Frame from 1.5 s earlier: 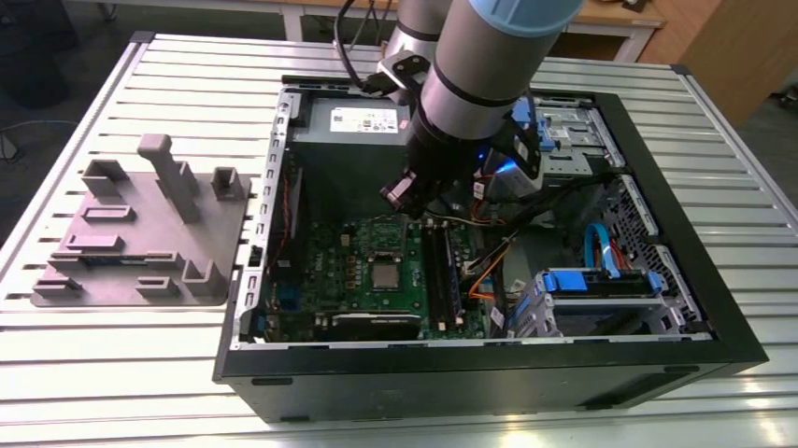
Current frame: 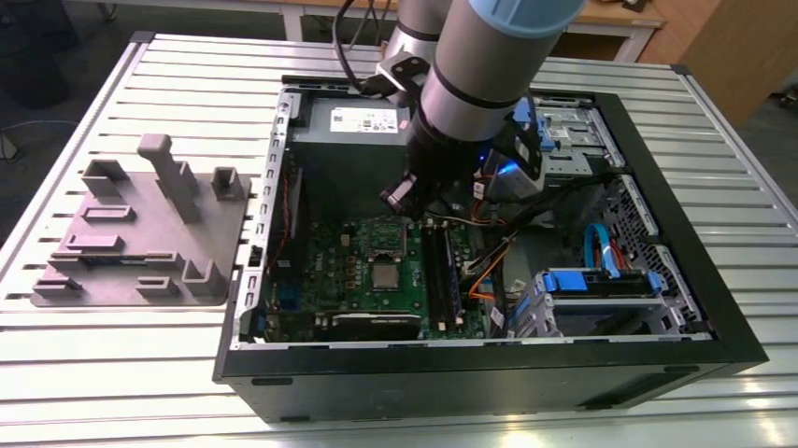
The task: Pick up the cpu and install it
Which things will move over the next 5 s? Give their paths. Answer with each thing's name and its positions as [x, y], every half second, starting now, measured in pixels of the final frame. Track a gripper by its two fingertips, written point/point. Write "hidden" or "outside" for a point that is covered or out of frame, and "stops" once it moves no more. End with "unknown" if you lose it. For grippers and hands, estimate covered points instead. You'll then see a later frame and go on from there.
metal CPU socket load plate: [385, 236] [385, 238] [385, 239] [385, 240] [385, 241] [385, 242] [385, 243] [385, 244] [385, 253] [385, 271] [385, 275]
gripper: [417, 219]/[416, 219] [415, 221]/[415, 222] [414, 224]/[414, 224] [414, 226]/[414, 226] [415, 229]/[414, 229] [415, 230]/[414, 230] [415, 231]/[414, 232] stops

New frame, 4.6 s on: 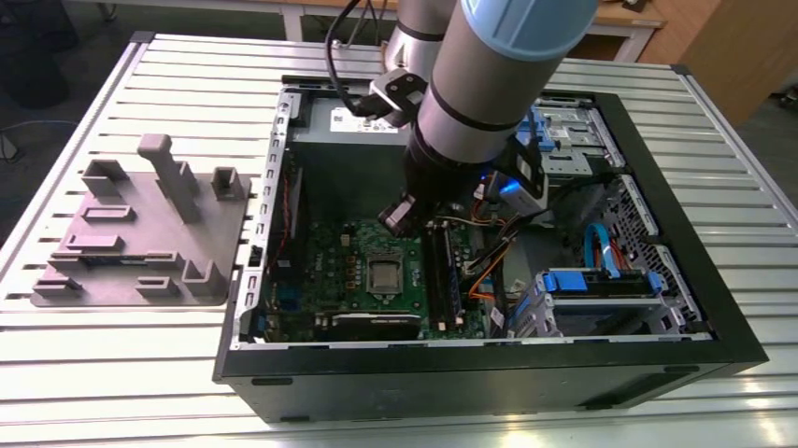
gripper: [415, 236]/[415, 236] [413, 237]/[413, 238] [405, 242]/[404, 242] [404, 243]/[403, 244] [404, 243]/[403, 244] [404, 243]/[403, 244] [407, 243]/[407, 244] [421, 241]/[421, 242] [431, 235]/[431, 236] [434, 229]/[434, 229] [433, 225]/[433, 225]

